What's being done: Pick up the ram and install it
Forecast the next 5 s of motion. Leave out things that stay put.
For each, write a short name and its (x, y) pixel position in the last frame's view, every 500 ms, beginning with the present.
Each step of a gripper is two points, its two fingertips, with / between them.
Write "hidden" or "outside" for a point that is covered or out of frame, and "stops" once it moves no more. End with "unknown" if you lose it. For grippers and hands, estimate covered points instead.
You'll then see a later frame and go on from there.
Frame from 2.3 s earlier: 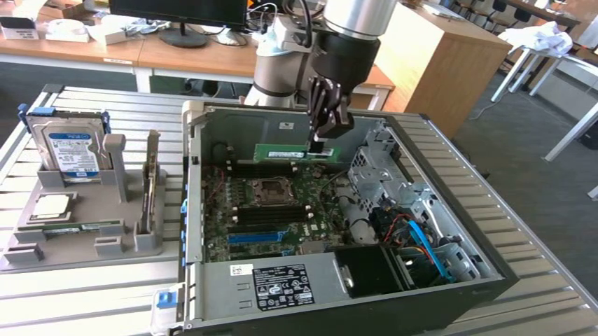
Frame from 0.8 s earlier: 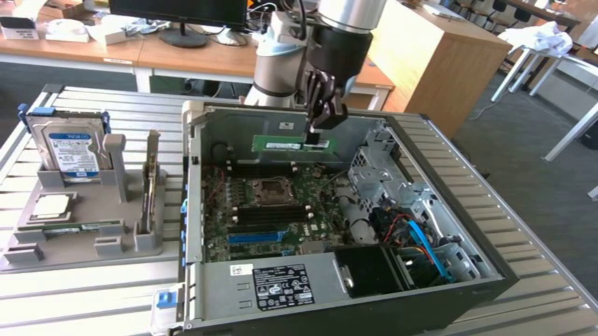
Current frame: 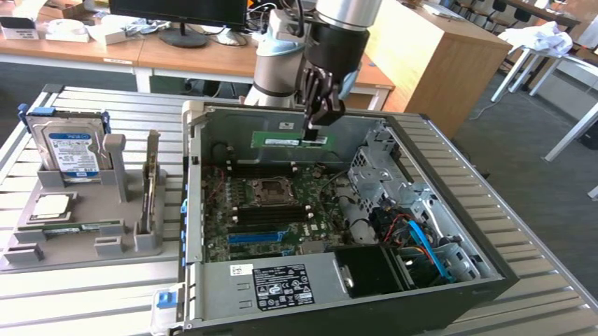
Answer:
green RAM stick: (292, 140) (292, 140) (292, 140) (292, 140) (291, 142) (290, 143) (290, 145) (289, 147) (289, 150) stops
gripper: (308, 138)/(308, 139) (307, 137)/(308, 138) (307, 137)/(308, 138) (307, 138)/(307, 139) (306, 140)/(307, 140) (306, 142)/(306, 143) (305, 144)/(306, 144) (305, 146)/(305, 147) (304, 148)/(304, 149) stops

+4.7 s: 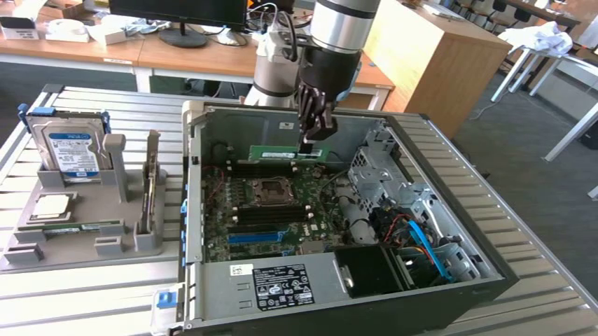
green RAM stick: (289, 153) (289, 155) (288, 157) (288, 159) (287, 161) (287, 162) (286, 163) (286, 164) (287, 166) stops
gripper: (303, 151)/(303, 152) (303, 153)/(303, 154) (302, 155)/(302, 156) (301, 157)/(302, 158) (301, 160)/(301, 160) (300, 161)/(300, 162) (300, 162)/(300, 163) stops

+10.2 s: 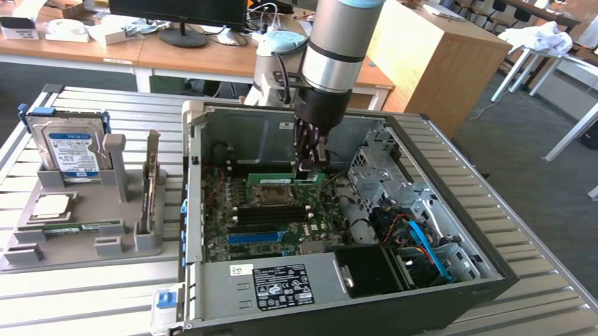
green RAM stick: (286, 180) (286, 181) (286, 183) (285, 184) (284, 185) (284, 187) (284, 188) stops
gripper: (299, 178)/(299, 178) (299, 179)/(299, 180) (298, 181)/(299, 182) (298, 183)/(298, 183) (298, 184)/(298, 185) (297, 185)/(298, 186) (297, 187)/(297, 188) stops

